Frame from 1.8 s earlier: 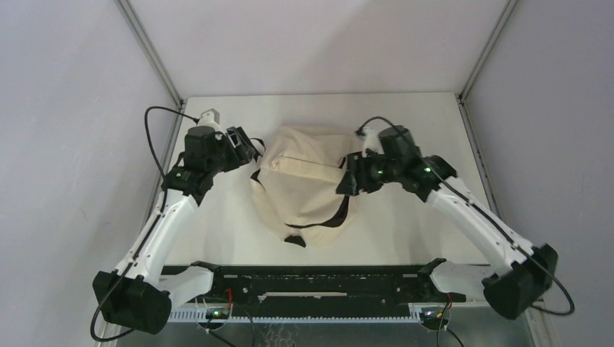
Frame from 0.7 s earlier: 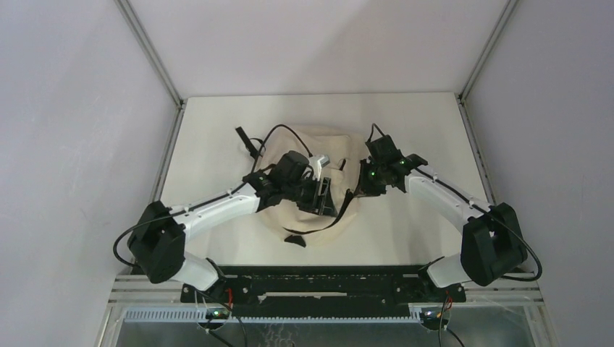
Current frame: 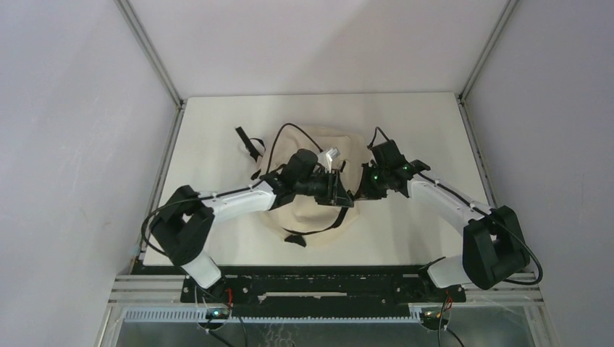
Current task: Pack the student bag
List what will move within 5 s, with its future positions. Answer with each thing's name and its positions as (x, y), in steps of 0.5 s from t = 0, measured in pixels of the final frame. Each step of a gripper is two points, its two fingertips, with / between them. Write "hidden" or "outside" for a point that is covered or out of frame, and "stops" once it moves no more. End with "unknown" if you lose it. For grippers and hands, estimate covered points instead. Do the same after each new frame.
robot's left gripper: (349, 204)/(353, 205) (350, 205)/(353, 205) (352, 197)/(356, 195) (351, 191)/(358, 189) (349, 189)/(352, 188) (346, 191)/(346, 191) (337, 199)/(337, 199) (335, 204)/(335, 204) (324, 216)/(324, 216) (307, 227)/(307, 227) (308, 226)/(308, 226)
robot's right gripper: (356, 197)/(356, 197) (358, 197)/(358, 197) (358, 194)/(358, 194) (359, 193)/(359, 193) (356, 193)/(356, 193) (355, 193)/(355, 193) (343, 190)/(356, 195) (342, 182)/(342, 182) (350, 177)/(350, 177) (337, 174)/(350, 181) (319, 202)/(329, 210)

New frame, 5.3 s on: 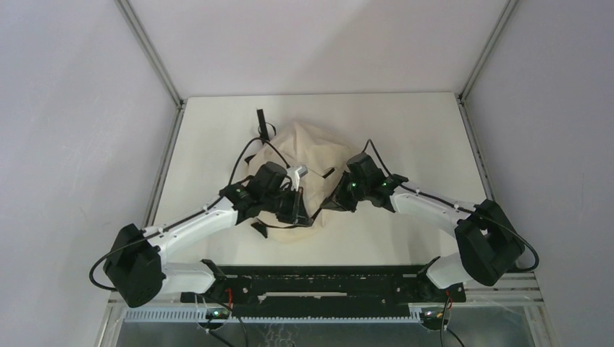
cream backpack with black zipper: (302, 178) (313, 179) (331, 179) stops
robot's left gripper: (311, 224)/(311, 224) (307, 226)/(307, 226) (302, 227)/(302, 227) (291, 218)/(307, 218) (303, 208)/(303, 208) (304, 180)/(310, 180) (293, 218)/(310, 214) (309, 203)/(309, 203) (308, 186)/(308, 186) (310, 182)/(310, 182) (299, 180)/(315, 181)
robot's right gripper: (323, 205)/(323, 205) (350, 199)/(350, 199) (377, 179)/(382, 183) (367, 206)/(378, 209) (363, 212)/(376, 216) (361, 209)/(366, 213) (365, 209)/(366, 210) (367, 207)/(369, 209) (365, 205)/(370, 209) (368, 202)/(375, 208) (368, 203)/(378, 212)

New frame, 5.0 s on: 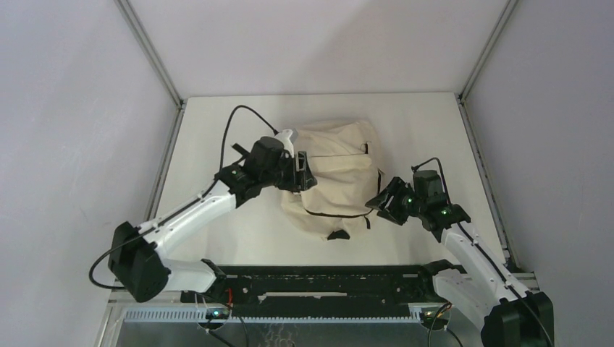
cream backpack with black zipper: (332, 178) (336, 178) (336, 178) (336, 178) (336, 178) (336, 178) (336, 178) (334, 178) (327, 178) (321, 176) (320, 175)
robot's left gripper: (300, 181)/(316, 182) (321, 204)/(336, 209) (321, 204)/(336, 208) (322, 203)/(337, 207) (323, 205)/(338, 209) (325, 207)/(340, 211) (326, 207)/(341, 211) (326, 207)/(341, 211) (308, 189)/(323, 192) (270, 189)/(285, 187) (267, 196)/(282, 195)
robot's right gripper: (368, 203)/(378, 212) (366, 210)/(379, 217) (369, 221)/(380, 224) (376, 215)/(386, 217) (376, 225)/(385, 228) (371, 230)/(381, 232) (372, 224)/(374, 224) (368, 229)/(368, 229) (329, 232)/(329, 232) (292, 213)/(294, 213) (306, 230)/(324, 223)

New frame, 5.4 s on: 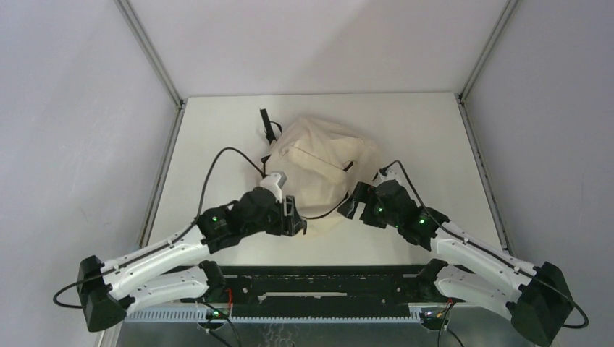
cream backpack with black zipper: (319, 174) (319, 174) (319, 174) (320, 175) (323, 177) (328, 178) stops
robot's left gripper: (288, 221)/(304, 223) (302, 228)/(315, 228) (310, 226)/(310, 226) (304, 226)/(304, 226) (294, 219)/(294, 219) (285, 220)/(291, 220) (284, 227)/(301, 224) (308, 213)/(308, 213) (312, 183)/(312, 183) (313, 178)/(314, 178) (286, 175)/(294, 172)
robot's right gripper: (339, 210)/(360, 216) (341, 202)/(359, 215) (327, 205)/(340, 219) (335, 211)/(335, 211) (343, 209)/(343, 209) (367, 203)/(369, 205) (380, 196)/(395, 203) (373, 193)/(389, 194) (337, 209)/(352, 199) (318, 196)/(331, 186) (329, 185)/(329, 185)

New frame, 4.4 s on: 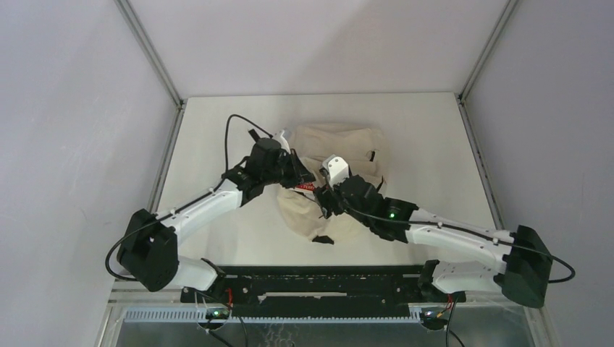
cream backpack with black zipper: (332, 180) (332, 180) (332, 180) (332, 180) (327, 182) (321, 183) (321, 184) (321, 185) (321, 186) (318, 188) (316, 191)
robot's left gripper: (314, 178)/(314, 178) (292, 176)/(300, 173) (278, 189)/(290, 185) (280, 189)/(281, 188) (282, 191)/(282, 191) (262, 188)/(277, 185) (269, 200)/(281, 196) (273, 211)/(284, 206) (282, 208)/(282, 208) (280, 215)/(280, 215) (282, 214)/(282, 214)
robot's right gripper: (317, 198)/(333, 185) (328, 185)/(328, 185) (329, 183)/(329, 183) (331, 184)/(331, 184) (333, 182)/(333, 182) (334, 182)/(334, 182) (332, 181)/(332, 181) (331, 181)/(331, 181) (334, 179)/(334, 179) (326, 184)/(338, 181) (315, 218)/(324, 208)

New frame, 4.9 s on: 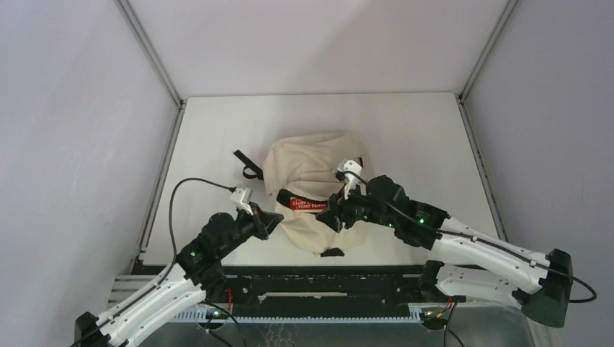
robot's left gripper: (282, 214)/(282, 214) (279, 214)/(279, 214) (280, 213)/(280, 213) (279, 213)/(279, 213) (266, 207)/(275, 208) (239, 186)/(261, 185) (292, 212)/(310, 223) (315, 241)/(332, 254) (327, 235)/(346, 242) (340, 239)/(347, 241) (343, 239)/(343, 239)
robot's right gripper: (317, 215)/(326, 205) (311, 232)/(320, 221) (315, 223)/(328, 211) (321, 228)/(324, 225) (321, 231)/(321, 231) (313, 251)/(315, 244) (352, 207)/(360, 202) (365, 200)/(374, 197) stops

